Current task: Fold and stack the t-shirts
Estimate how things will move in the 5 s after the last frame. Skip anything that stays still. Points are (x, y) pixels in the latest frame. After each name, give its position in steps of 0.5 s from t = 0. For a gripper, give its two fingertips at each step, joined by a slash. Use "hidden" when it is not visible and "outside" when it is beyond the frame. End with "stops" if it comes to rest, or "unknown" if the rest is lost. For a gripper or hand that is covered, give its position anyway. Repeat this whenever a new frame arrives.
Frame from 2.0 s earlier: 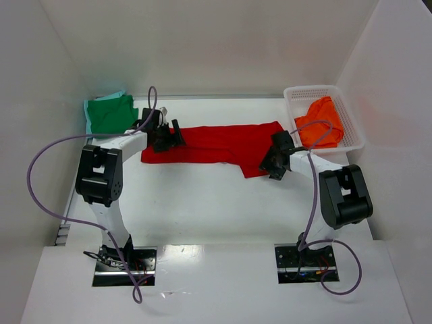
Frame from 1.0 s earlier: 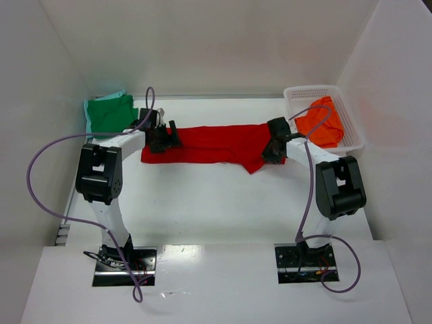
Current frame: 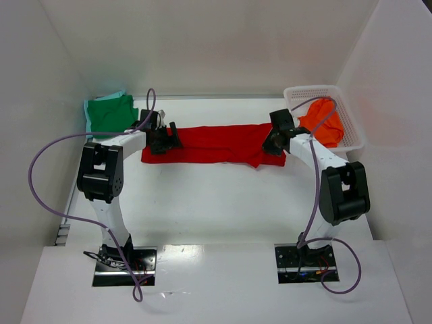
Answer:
robot's left gripper: (166, 152)/(183, 147) (167, 152)/(183, 147) (167, 152)/(183, 147) (167, 152)/(183, 147) (167, 151)/(183, 147) (167, 151)/(183, 147) (167, 151)/(183, 147) (167, 151)/(183, 147) (167, 151)/(184, 147) (165, 151)/(182, 148) (163, 124)/(179, 134)
robot's right gripper: (265, 151)/(265, 151) (265, 136)/(265, 136) (262, 128)/(262, 128) (260, 121)/(260, 121) (252, 118)/(262, 124) (254, 132)/(265, 138) (253, 135)/(263, 141) (255, 137)/(255, 137) (248, 116)/(250, 117) (239, 111)/(255, 119) (258, 108)/(276, 117)

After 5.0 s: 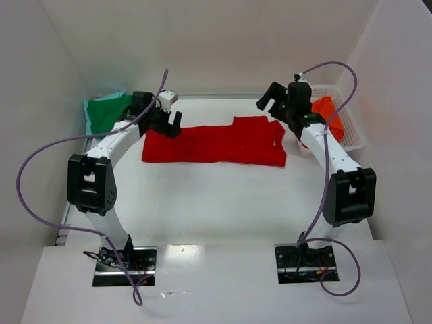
red t-shirt: (219, 142) (219, 142) (222, 146) (227, 155) (226, 167) (226, 167) (223, 167) (217, 163) stops
robot's left gripper: (164, 123)/(180, 132) (162, 138)/(175, 151) (167, 138)/(180, 152) (183, 169)/(198, 180) (190, 200)/(207, 209) (197, 209)/(214, 217) (183, 180)/(203, 185) (185, 197)/(204, 202) (197, 204)/(215, 209) (212, 210)/(227, 217) (213, 204)/(229, 211)
robot's right gripper: (258, 103)/(275, 113) (263, 121)/(281, 131) (263, 123)/(280, 132) (262, 129)/(279, 138) (254, 140)/(271, 148) (245, 138)/(263, 145) (241, 136)/(258, 143) (227, 124)/(243, 130) (219, 122)/(236, 127) (209, 118)/(225, 123) (208, 118)/(225, 122)

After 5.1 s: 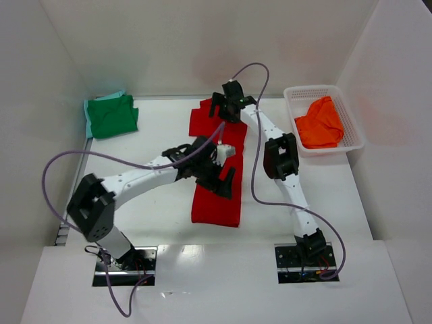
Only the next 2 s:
robot's left gripper: (215, 188)/(231, 197) (203, 190)/(221, 198) (204, 203)/(222, 212) (207, 204)/(224, 213) (208, 204)/(225, 214)
robot's right gripper: (210, 116)/(228, 120) (220, 102)/(240, 105) (224, 128)/(242, 131) (221, 122)/(239, 125) (218, 121)/(235, 123)

